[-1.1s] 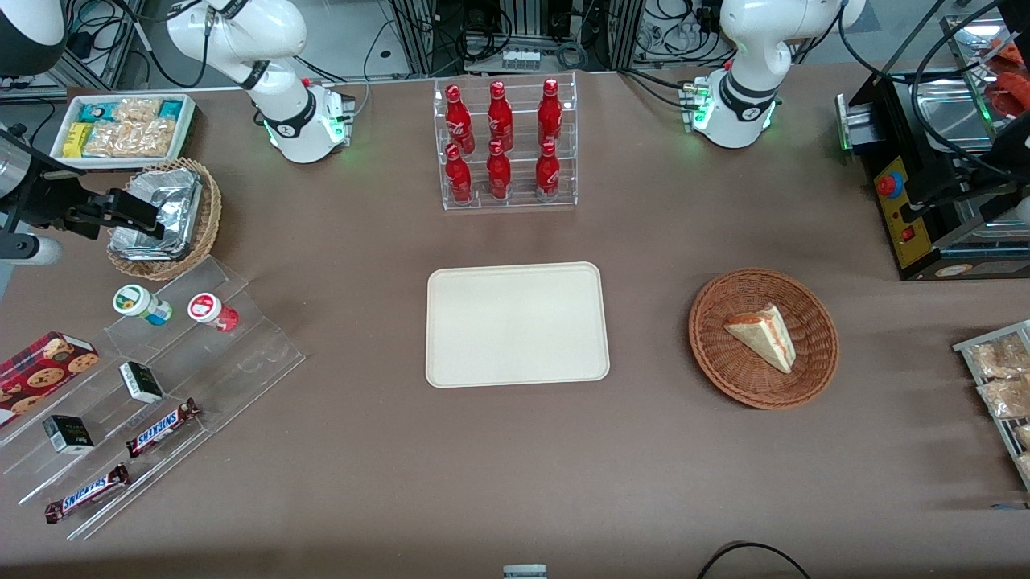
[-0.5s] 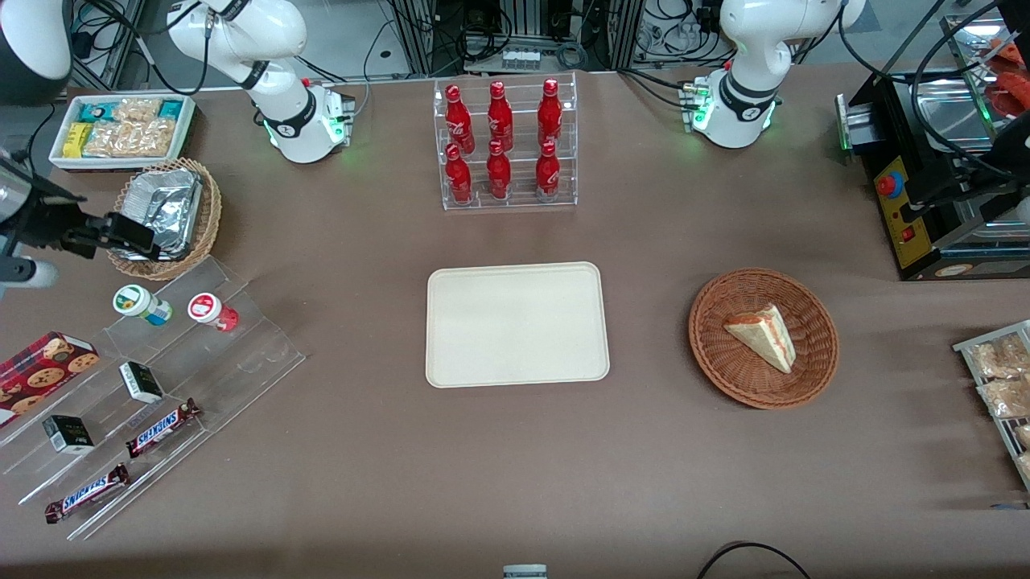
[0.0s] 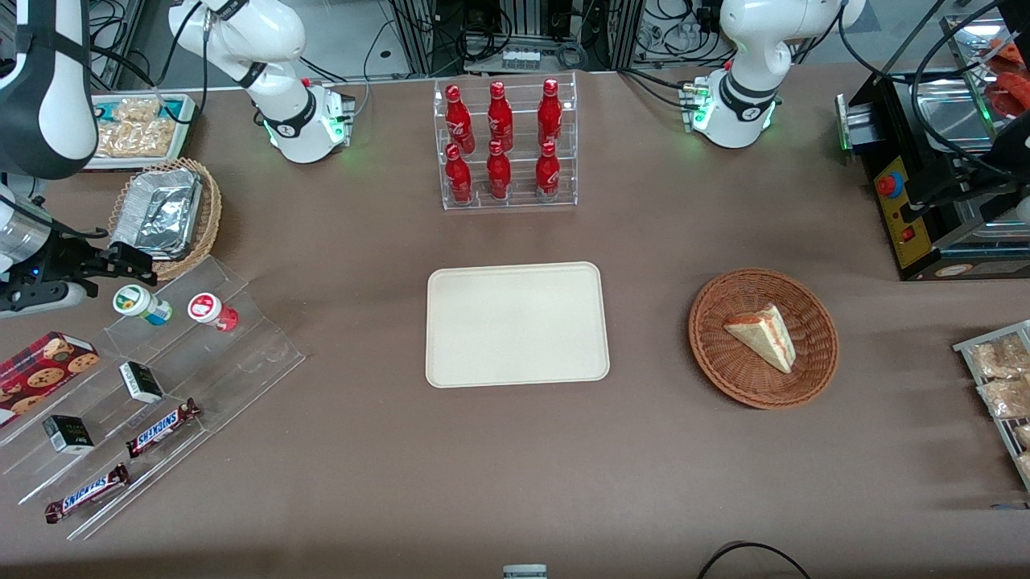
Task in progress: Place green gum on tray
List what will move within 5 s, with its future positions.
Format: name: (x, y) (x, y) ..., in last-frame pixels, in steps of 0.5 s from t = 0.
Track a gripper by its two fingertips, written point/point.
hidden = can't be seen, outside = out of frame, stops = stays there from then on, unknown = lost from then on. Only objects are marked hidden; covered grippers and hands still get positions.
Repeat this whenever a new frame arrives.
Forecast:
green gum bottle with white lid: (142, 304) (142, 304) (142, 304) (142, 304) (142, 304) (135, 304) (137, 296) (207, 286) (342, 269) hidden (500, 293)
gripper: (98, 293)/(153, 282) (85, 300)/(139, 279) (99, 304)/(148, 281) (105, 314)/(154, 292) (115, 317)/(156, 298) (116, 318)/(146, 304) (101, 304)/(132, 289) (183, 293)/(215, 281) (319, 270)/(351, 264) (435, 279)/(465, 277) (482, 289)/(510, 287)

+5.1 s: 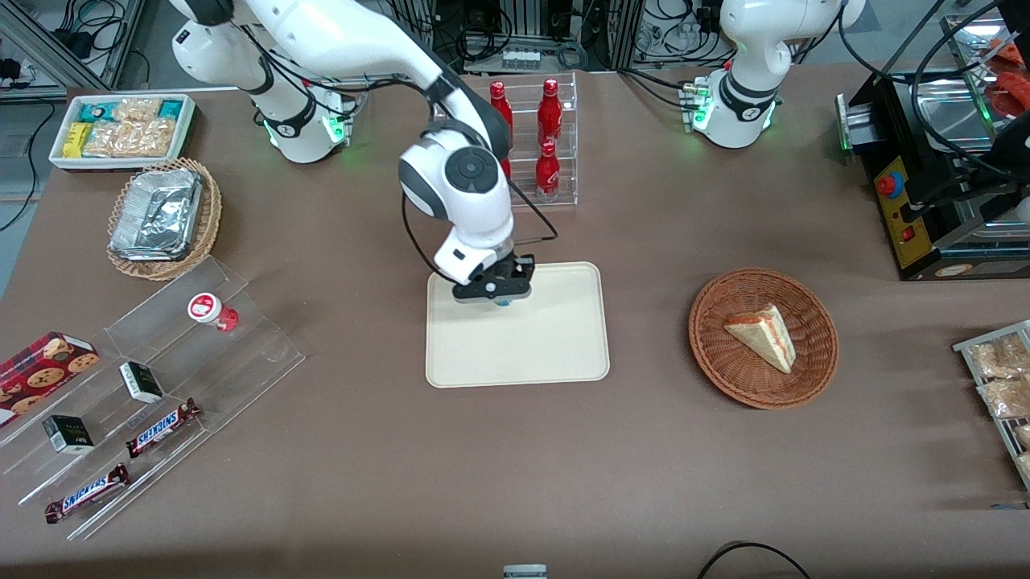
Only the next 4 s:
gripper: (487, 292)/(515, 290) (493, 307)/(519, 306) (498, 307)/(525, 306) (484, 314)/(528, 313) (406, 311)/(457, 311) (292, 298)/(348, 296) (190, 290)/(248, 285) (117, 276)/(175, 275) (92, 269)/(151, 269)

